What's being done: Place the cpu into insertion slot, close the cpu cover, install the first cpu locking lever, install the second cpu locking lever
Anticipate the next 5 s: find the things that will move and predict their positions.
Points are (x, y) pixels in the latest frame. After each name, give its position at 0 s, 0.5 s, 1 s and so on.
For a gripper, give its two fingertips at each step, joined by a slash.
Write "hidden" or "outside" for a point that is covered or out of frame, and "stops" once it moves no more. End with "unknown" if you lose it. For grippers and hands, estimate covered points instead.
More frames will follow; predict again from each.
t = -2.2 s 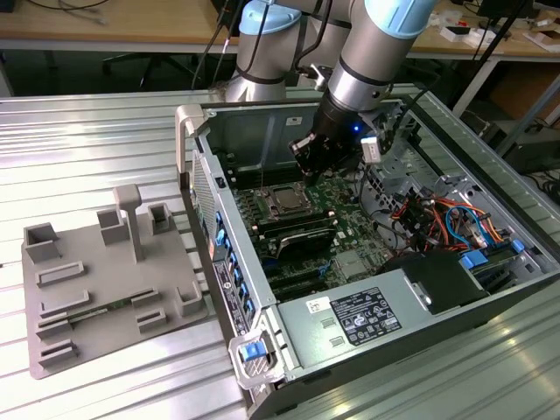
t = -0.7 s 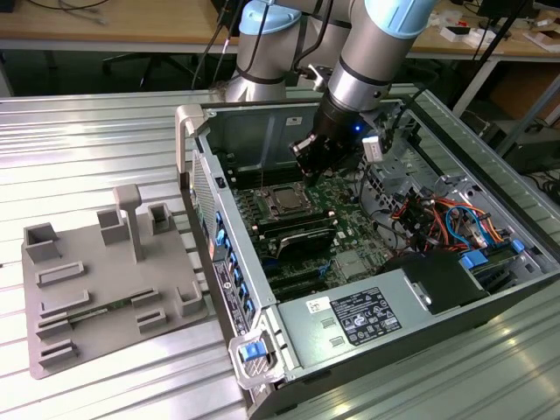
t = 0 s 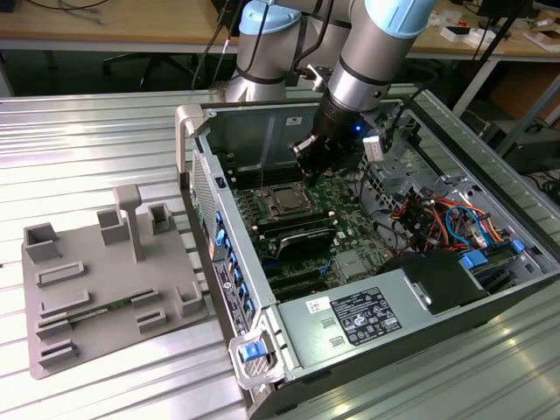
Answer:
gripper: (311, 180)/(310, 180) (311, 180)/(310, 180) (311, 180)/(310, 180) (310, 180)/(309, 180) (307, 180)/(306, 180) (305, 181)/(305, 181) (303, 181)/(302, 181) (301, 181)/(301, 181) (299, 182)/(299, 182) stops

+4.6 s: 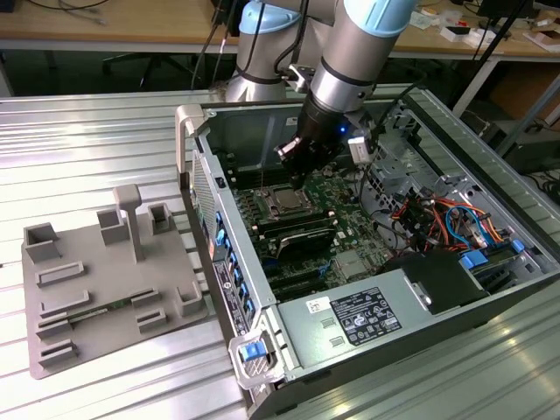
gripper: (297, 182)/(297, 182) (296, 182)/(295, 182) (294, 183)/(293, 183) (291, 183)/(291, 183) (289, 184)/(288, 184) (284, 184)/(284, 185) (281, 185)/(281, 185) (278, 186)/(278, 186) (275, 186)/(275, 186) (273, 186)/(272, 187) (270, 187)/(270, 187)

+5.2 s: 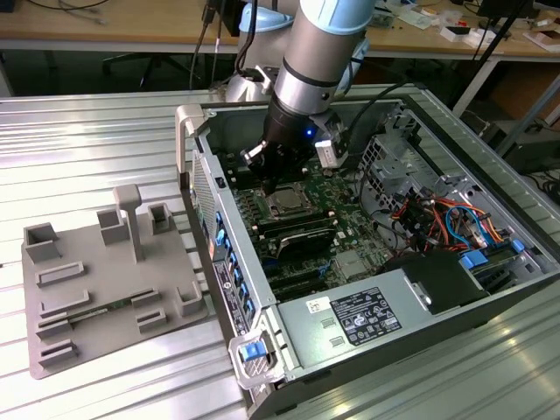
gripper: (269, 187)/(269, 187) (267, 187)/(267, 188) (266, 188)/(265, 188) (265, 187)/(265, 187) (265, 187)/(265, 187) (265, 187)/(265, 187) (265, 186)/(264, 186) (263, 182)/(262, 182) (258, 175)/(257, 175) (256, 169)/(255, 169) (254, 165)/(254, 165)

